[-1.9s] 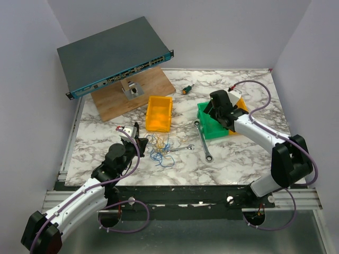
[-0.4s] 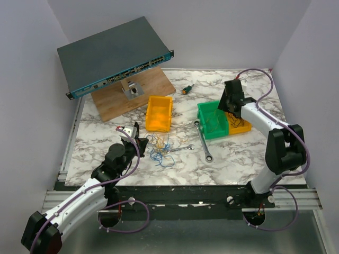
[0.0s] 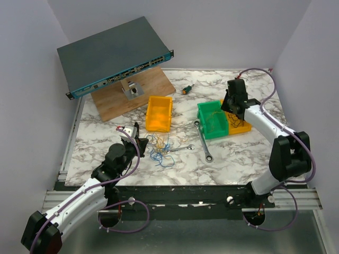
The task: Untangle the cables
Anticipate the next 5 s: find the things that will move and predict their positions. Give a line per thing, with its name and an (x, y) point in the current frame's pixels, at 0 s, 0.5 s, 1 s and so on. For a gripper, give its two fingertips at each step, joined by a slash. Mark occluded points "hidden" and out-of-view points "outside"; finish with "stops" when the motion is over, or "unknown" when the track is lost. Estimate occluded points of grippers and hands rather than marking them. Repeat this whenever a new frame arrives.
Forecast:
green plastic bin: (213, 120) (213, 120) (210, 120) (205, 116) stops
orange bin with black cables: (237, 116) (237, 116) (234, 118) (229, 119) stops
thin yellow cable: (214, 119) (212, 122) hidden (203, 115) (203, 115) hidden hidden hidden hidden (203, 115) (203, 115)
thin yellow cable: (164, 143) (164, 143) (164, 143) (164, 143) (164, 143) (164, 143) (164, 143) (163, 139) (168, 121) (193, 100) (203, 104)
thin blue cable: (157, 154) (157, 154) (157, 154) (157, 154) (157, 154) (157, 154) (158, 156) (157, 157) (154, 161) stops
robot's left gripper: (148, 139)/(148, 139) (148, 139)/(148, 139) (148, 139)/(148, 139) (148, 139)/(148, 139) (149, 139)/(149, 139) (154, 141)/(154, 141) (159, 143)/(159, 143) (156, 139)/(162, 143) (156, 141)/(162, 145) stops
robot's right gripper: (225, 107)/(225, 107) (215, 112)/(216, 112) (207, 118)/(207, 118) (202, 105)/(208, 106) (200, 100)/(214, 103) (176, 134)/(183, 127) (160, 142)/(162, 139) (159, 127)/(159, 127) (169, 91)/(169, 91) (196, 66)/(196, 66) (207, 79)/(207, 79)

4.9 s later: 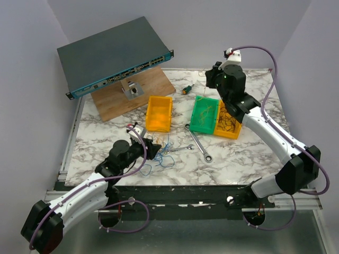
thin yellow cable: (204, 103) (200, 108) (204, 111) (204, 113) hidden (205, 114) stops
robot's right gripper: (207, 72)/(207, 72) (207, 109)/(207, 109) (215, 115)/(215, 115) (210, 111)/(211, 111) (204, 115)/(206, 115) (202, 101)/(209, 102) (196, 100)/(202, 99) (199, 99)/(199, 99) (203, 101)/(207, 101) stops

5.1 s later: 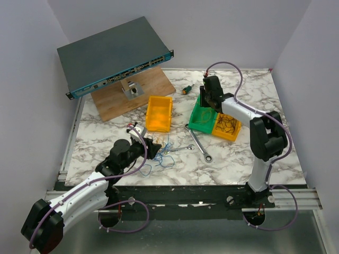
thin yellow cable: (159, 142) (159, 142) (159, 142) (159, 142) (159, 142) (159, 142) (159, 142) (158, 140) (158, 140) (164, 140) (172, 140)
thin blue cable: (154, 161) (154, 161) (154, 161) (154, 161) (153, 161) (153, 161) (152, 161) (152, 160) (154, 162) (159, 165) (165, 168)
robot's left gripper: (154, 140)/(161, 144) (154, 140)/(161, 145) (154, 140)/(161, 145) (154, 140)/(161, 144) (153, 140)/(161, 144) (147, 138)/(159, 141) (150, 142)/(156, 142) (155, 135)/(155, 135) (155, 129)/(155, 129) (164, 132)/(164, 132) (167, 123)/(167, 123)
robot's right gripper: (202, 102)/(207, 102) (200, 99)/(207, 98) (202, 103)/(202, 103) (204, 108)/(207, 108) (202, 102)/(213, 104) (196, 114)/(205, 116) (183, 126)/(191, 126) (167, 145)/(174, 143) (166, 141)/(173, 138) (170, 139)/(175, 132) (170, 147)/(171, 146)

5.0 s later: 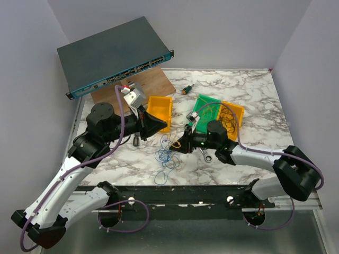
thin yellow cable: (172, 140) (139, 112) (143, 118) (149, 120) (155, 130) (161, 134) (168, 122) (168, 123) (170, 123) (186, 113) (204, 108)
thin blue cable: (167, 152) (171, 149) (173, 147) (172, 149) (171, 149) stops
robot's left gripper: (167, 123)/(167, 123) (116, 101)/(116, 101) (134, 104)/(134, 104) (137, 101)/(137, 101) (141, 110)/(141, 110) (158, 129)/(159, 129) (163, 131)/(163, 132) (164, 130)/(170, 134) (168, 130)/(168, 130) (177, 120)/(177, 120) (200, 102)/(200, 102)
robot's right gripper: (170, 147)/(171, 146) (195, 146)/(196, 146) (185, 139)/(197, 137) (151, 144)/(158, 134) (149, 130)/(149, 129) (158, 130)/(158, 130) (164, 121)/(164, 121) (160, 121)/(161, 121) (160, 123)/(160, 123) (193, 115)/(209, 116) (221, 112)/(238, 117)

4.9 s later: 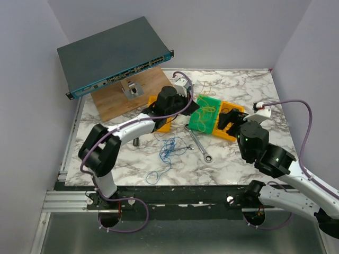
thin yellow cable: (203, 107) (206, 108) (206, 114) (205, 115) (202, 114) (201, 113) (201, 113) hidden hidden (201, 113) (201, 113)
thin blue cable: (171, 146) (171, 146) (171, 146) (171, 146) (171, 146) (171, 146) (171, 145) (172, 140) (169, 130) (165, 116) (168, 108)
thin blue cable: (162, 165) (162, 165) (162, 165) (162, 165) (162, 165) (162, 165) (162, 164) (164, 162) (166, 161) stops
robot's left gripper: (198, 105)/(198, 105) (202, 94)/(202, 94) (197, 111)/(197, 111) (195, 117)/(198, 119) (195, 108)/(202, 111) (168, 122)/(185, 128) (152, 147)/(165, 149) (161, 147)/(168, 148) (165, 144)/(165, 144) (147, 130)/(150, 130) (138, 132)/(152, 132)
robot's right gripper: (221, 113)/(237, 117) (220, 113)/(236, 118) (218, 114)/(234, 118) (217, 114)/(232, 119) (218, 117)/(232, 123) (198, 132)/(212, 134) (177, 144)/(185, 142) (177, 134)/(178, 134) (187, 106)/(187, 106) (181, 98)/(181, 98) (168, 67)/(168, 67)

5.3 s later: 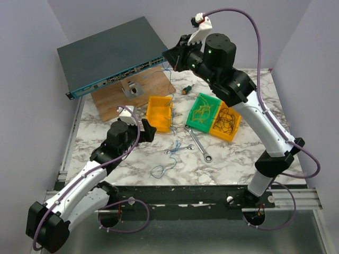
thin blue cable: (171, 103) (164, 95) (161, 101) (158, 107) (157, 112) (159, 114) stops
robot's left gripper: (140, 126)/(155, 127) (142, 124)/(157, 126) (140, 121)/(155, 121) (141, 122)/(153, 122) (135, 122)/(146, 120) (135, 122)/(147, 120) (138, 126)/(150, 125) (152, 147)/(166, 150) (153, 164)/(166, 166) (153, 170)/(162, 171) (155, 172)/(155, 172)
robot's right gripper: (163, 53)/(163, 53) (160, 37)/(160, 37) (151, 42)/(151, 42) (163, 82)/(163, 82) (160, 97)/(160, 97) (158, 114)/(159, 114) (159, 106)/(165, 104) (172, 129)/(187, 125) (172, 145)/(183, 142) (174, 146)/(175, 146) (173, 144)/(173, 144)

